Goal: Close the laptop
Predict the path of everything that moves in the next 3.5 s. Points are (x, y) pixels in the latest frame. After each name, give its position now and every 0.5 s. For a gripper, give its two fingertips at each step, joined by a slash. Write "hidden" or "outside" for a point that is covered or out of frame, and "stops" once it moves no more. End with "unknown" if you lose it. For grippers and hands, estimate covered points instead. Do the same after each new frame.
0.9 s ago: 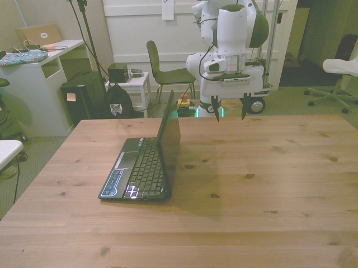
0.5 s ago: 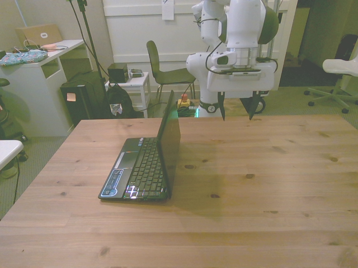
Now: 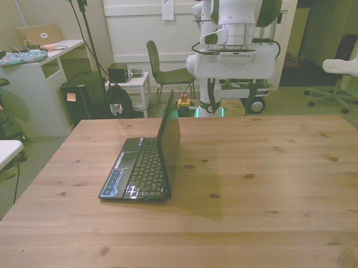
black laptop: (149, 161) (149, 161) (149, 161) (148, 160) (146, 160) (144, 159) (142, 164) (140, 169)
robot gripper: (215, 114)/(246, 116) (190, 124)/(222, 126) (191, 128)/(216, 130) (182, 126)/(199, 127) (165, 120)/(175, 120) (149, 113)/(152, 113) (138, 132)/(140, 132) (130, 146)/(131, 146)

